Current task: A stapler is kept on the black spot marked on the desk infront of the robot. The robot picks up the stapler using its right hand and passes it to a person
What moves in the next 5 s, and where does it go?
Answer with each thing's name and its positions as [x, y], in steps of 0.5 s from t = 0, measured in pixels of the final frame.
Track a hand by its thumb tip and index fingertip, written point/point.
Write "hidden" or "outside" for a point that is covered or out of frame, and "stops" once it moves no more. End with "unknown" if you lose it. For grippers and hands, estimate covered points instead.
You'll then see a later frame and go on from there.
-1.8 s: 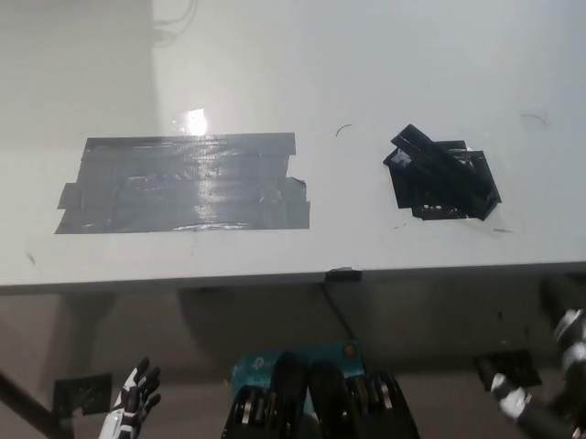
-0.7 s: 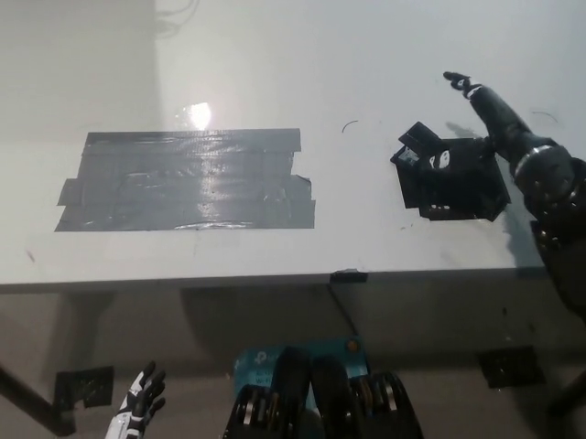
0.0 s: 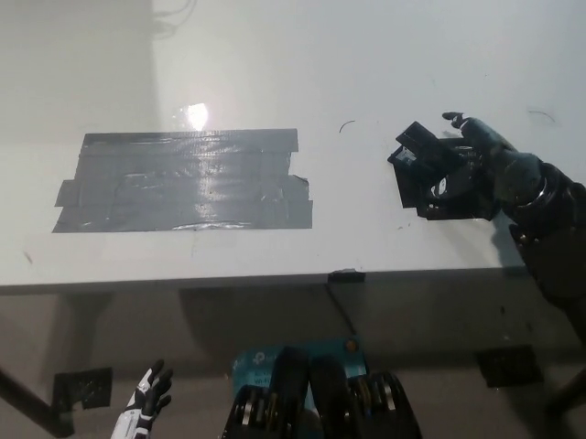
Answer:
black stapler: [446, 171] [446, 171] [454, 162] [460, 161] stops
left robot hand: [152, 390]/[162, 360] [156, 387]/[166, 357] [156, 385]/[166, 354] [157, 382]/[166, 351] [159, 378]/[170, 348] [162, 379]/[179, 354] [164, 377]/[189, 359] [166, 376]/[191, 359] [169, 376]/[196, 361] stops
right robot hand: [425, 196]/[443, 115] [409, 201]/[422, 126] [421, 176]/[440, 109] [430, 163]/[460, 116] [460, 119]/[484, 79] [484, 100]/[500, 70] [447, 65]/[466, 32] [401, 160]/[433, 76] [421, 188]/[440, 99] [429, 174]/[452, 84] [433, 168]/[460, 81]

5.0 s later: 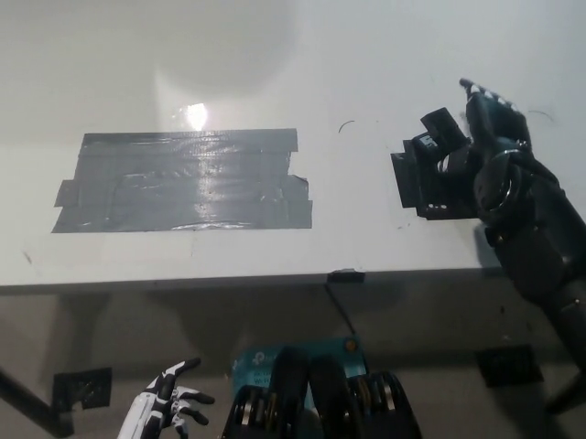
black stapler: [461, 165] [463, 160] [463, 158] [449, 162] [449, 161] [444, 153] [429, 134] [385, 70] [343, 30] [334, 74] [335, 66]
left robot hand: [170, 374]/[200, 361] [171, 371]/[202, 358] [172, 367]/[205, 355] [171, 360]/[210, 353] [172, 356]/[212, 352] [173, 355]/[213, 351] [174, 355]/[214, 352] [178, 354]/[217, 352] [185, 352]/[223, 349] stops
right robot hand: [433, 168]/[460, 81] [433, 164]/[466, 100] [435, 161]/[466, 119] [419, 159]/[444, 129] [426, 149]/[448, 131] [427, 134]/[448, 123] [418, 109]/[438, 105] [382, 49]/[401, 50] [345, 17]/[364, 7] [313, 64]/[337, 40] [318, 66]/[348, 19]
human hand: outside outside outside outside outside outside outside [368, 52]/[352, 107] [385, 63]/[390, 127] [371, 55]/[395, 125] [363, 50]/[392, 102]

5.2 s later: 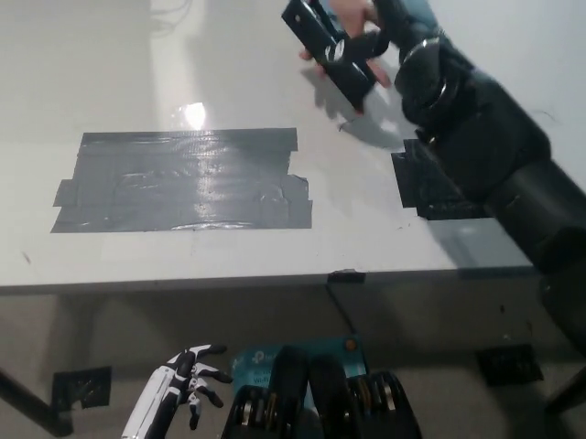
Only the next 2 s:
left robot hand: [190, 351]/[227, 348] [191, 353]/[228, 350] [195, 335]/[207, 312] [195, 316]/[208, 288] [179, 339]/[195, 315]
right robot hand: [319, 57]/[353, 0] [407, 0]/[458, 0] [372, 87]/[435, 0] [409, 284]/[457, 127] [406, 397]/[456, 281]

